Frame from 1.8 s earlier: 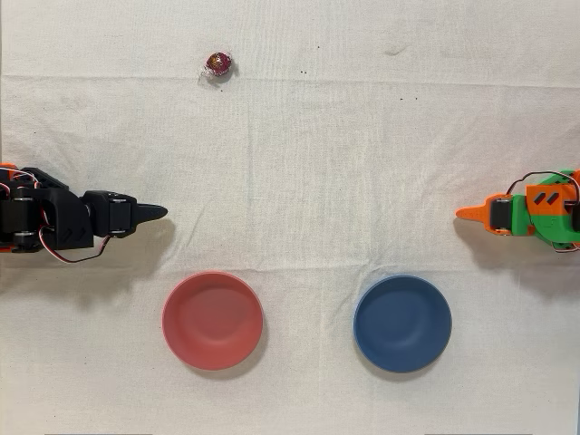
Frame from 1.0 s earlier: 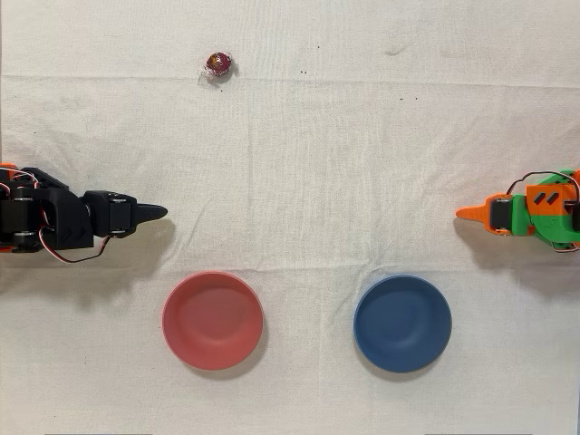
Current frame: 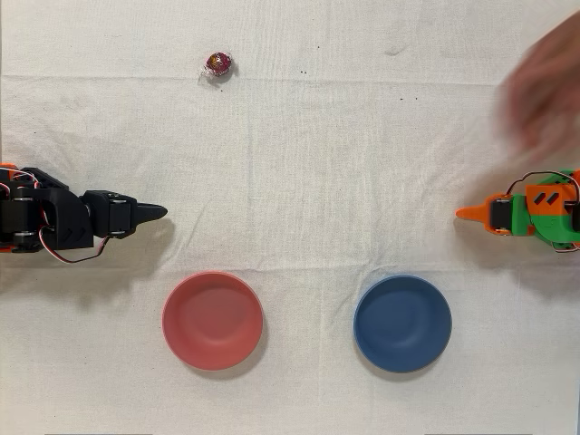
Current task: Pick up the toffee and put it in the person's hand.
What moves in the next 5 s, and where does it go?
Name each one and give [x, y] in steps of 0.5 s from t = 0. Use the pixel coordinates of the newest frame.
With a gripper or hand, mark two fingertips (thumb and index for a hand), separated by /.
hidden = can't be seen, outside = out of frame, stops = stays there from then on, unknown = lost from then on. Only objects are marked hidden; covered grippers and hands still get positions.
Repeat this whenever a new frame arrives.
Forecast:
person's hand: [507, 98]/[519, 148] [315, 166]/[297, 236] [302, 164]/[282, 226] [303, 170]/[285, 235] [301, 167]/[284, 231] [300, 163]/[283, 228] [297, 159]/[279, 224] [292, 154]/[274, 218] [289, 148]/[272, 211] [286, 142]/[270, 205] [284, 138]/[268, 202]
gripper: [161, 210]/[161, 210] [161, 210]/[161, 210] [163, 210]/[165, 211] [164, 210]/[169, 212] [160, 207]/[173, 212] [171, 192]/[187, 194] [190, 150]/[213, 145] [206, 114]/[230, 105] [206, 85]/[229, 72] [215, 70]/[238, 58] [207, 65]/[229, 52]

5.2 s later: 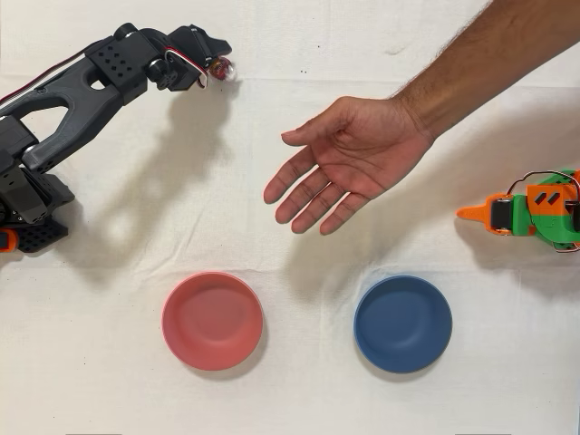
red wrapped toffee: [220, 68] [219, 72] [219, 77] [217, 77] [216, 73] [219, 75] [236, 101] [253, 127] [278, 149] [303, 161] [320, 165]
person's hand: [283, 137]/[267, 200] [280, 136]/[264, 199] [277, 135]/[262, 198] [275, 133]/[260, 195] [276, 133]/[261, 196] [277, 130]/[263, 197] [278, 114]/[266, 196] [278, 99]/[268, 196] [270, 89]/[260, 194] [260, 90]/[250, 195] [258, 93]/[249, 198]
gripper: [206, 65]/[228, 53] [205, 72]/[229, 63] [210, 86]/[233, 79] [210, 83]/[228, 77] [208, 84]/[226, 77] [210, 74]/[228, 67] [229, 86]/[247, 79] [250, 126]/[269, 122] [277, 149]/[297, 149] [310, 165]/[330, 167] [316, 164]/[335, 165]

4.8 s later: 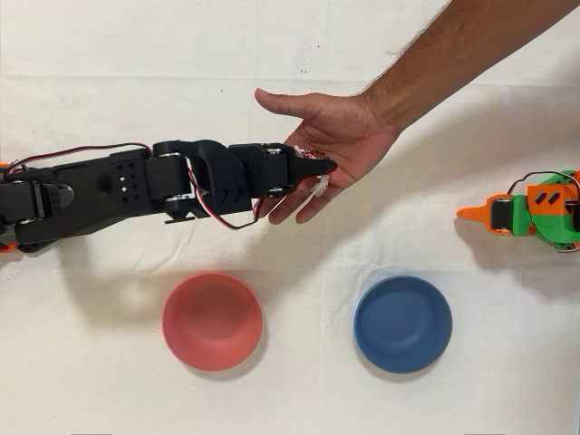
red wrapped toffee: [314, 164] [329, 166] [476, 69] hidden hidden hidden hidden hidden hidden hidden hidden
person's hand: [256, 92]/[247, 198] [261, 96]/[252, 199] [406, 49]/[423, 115] outside outside outside outside outside outside outside outside
gripper: [315, 164]/[335, 166] [315, 164]/[339, 165] [290, 168]/[314, 168] [217, 193]/[226, 194] [179, 212]/[179, 212] [172, 214]/[172, 214] [171, 213]/[171, 213] [170, 212]/[170, 212] [171, 212]/[171, 212] [164, 212]/[164, 212] [163, 212]/[163, 212]

